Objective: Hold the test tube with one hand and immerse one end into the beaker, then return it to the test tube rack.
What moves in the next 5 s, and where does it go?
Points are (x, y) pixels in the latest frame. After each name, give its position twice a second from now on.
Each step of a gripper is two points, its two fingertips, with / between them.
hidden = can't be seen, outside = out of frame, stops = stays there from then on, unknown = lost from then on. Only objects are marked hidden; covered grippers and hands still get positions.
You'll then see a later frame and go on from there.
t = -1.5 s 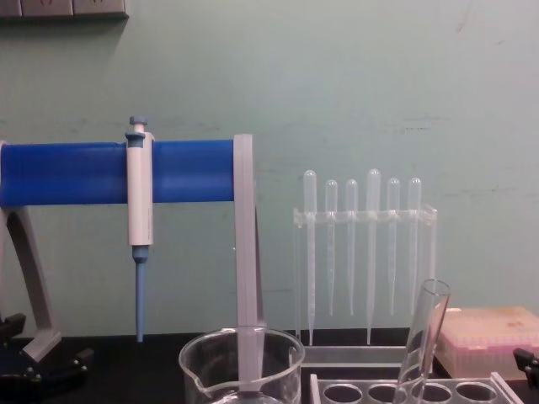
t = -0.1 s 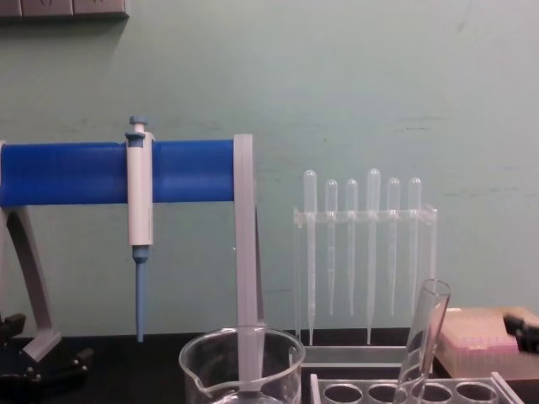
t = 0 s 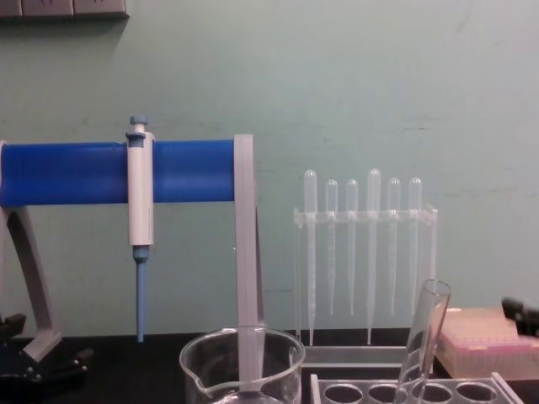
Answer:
glass test tube: (412, 380) (412, 380) (412, 380) (412, 379) (412, 379) (413, 379) (407, 357) (397, 317) (387, 275) (376, 227) (376, 223)
right gripper: (507, 307)/(537, 284) (481, 332)/(511, 295) (454, 358)/(483, 306) (434, 364)/(459, 311) (420, 354)/(439, 313) (406, 344)/(419, 315) (392, 312)/(403, 291) (380, 261)/(388, 245) (367, 210)/(375, 198) (355, 160)/(364, 152) (355, 156)/(363, 148)

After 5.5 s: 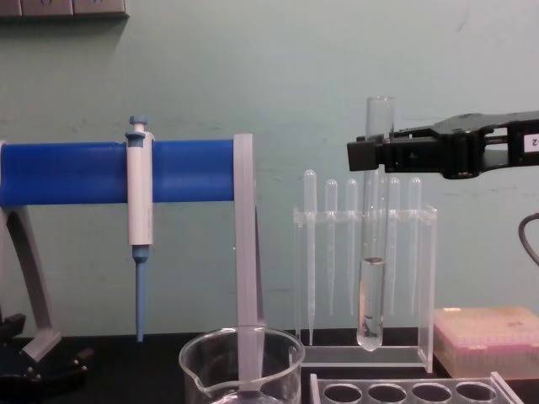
glass test tube: (376, 223) (376, 223) (376, 223) (376, 223) (376, 223) (376, 223) (376, 223) (376, 223) (376, 223) (376, 223) (321, 199)
right gripper: (355, 156)/(363, 148) (355, 156)/(363, 148) (355, 156)/(363, 148) (355, 156)/(363, 148) (355, 156)/(363, 148) (355, 156)/(363, 148) (355, 156)/(363, 148) (355, 156)/(363, 148) (355, 156)/(363, 148) (355, 156)/(363, 148) (303, 129)/(313, 123)

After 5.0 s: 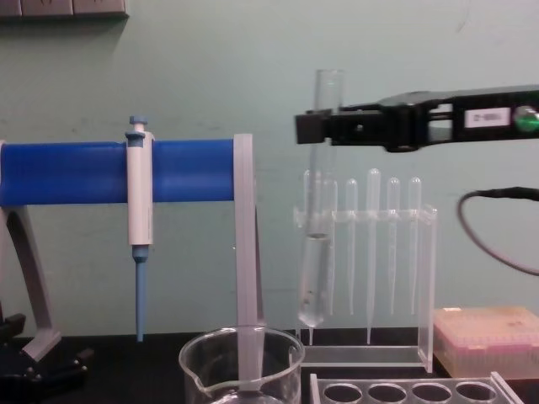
glass test tube: (321, 199) (294, 251) (267, 303) (252, 345) (253, 362) stops
right gripper: (303, 129)/(313, 123) (275, 186)/(285, 177) (246, 243)/(258, 230) (229, 291)/(241, 275) (230, 313)/(242, 296) stops

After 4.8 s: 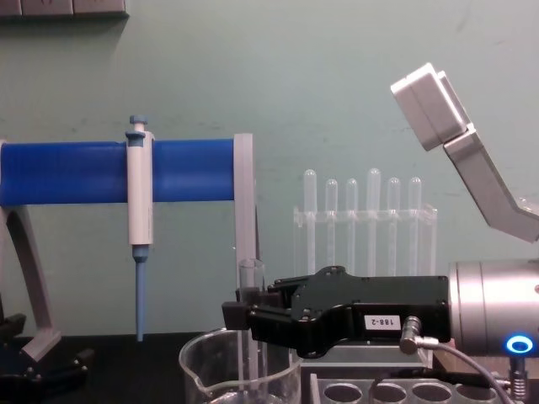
glass test tube: (253, 364) (253, 364) (253, 364) (253, 364) (253, 364) (253, 364) (253, 363) (253, 363) (305, 301) (356, 238) (392, 219)
right gripper: (230, 316)/(242, 298) (230, 316)/(242, 298) (230, 316)/(242, 298) (230, 316)/(242, 298) (230, 316)/(242, 298) (230, 316)/(242, 298) (230, 315)/(242, 297) (230, 315)/(242, 297) (287, 243)/(297, 229) (345, 172)/(353, 160) (383, 149)/(390, 139)

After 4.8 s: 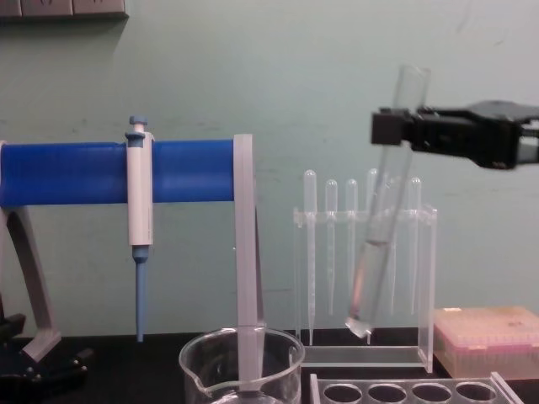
glass test tube: (387, 201) (399, 245) (412, 289) (414, 324) (406, 354) (403, 369) (408, 378) stops
right gripper: (379, 129)/(387, 120) (389, 180)/(396, 168) (399, 231)/(406, 216) (400, 272)/(406, 253) (390, 308)/(397, 288) (384, 322)/(394, 299) (378, 317)/(396, 281) (419, 286)/(457, 258) (472, 250)/(532, 234) (498, 302)/(537, 280) (496, 300)/(537, 278)

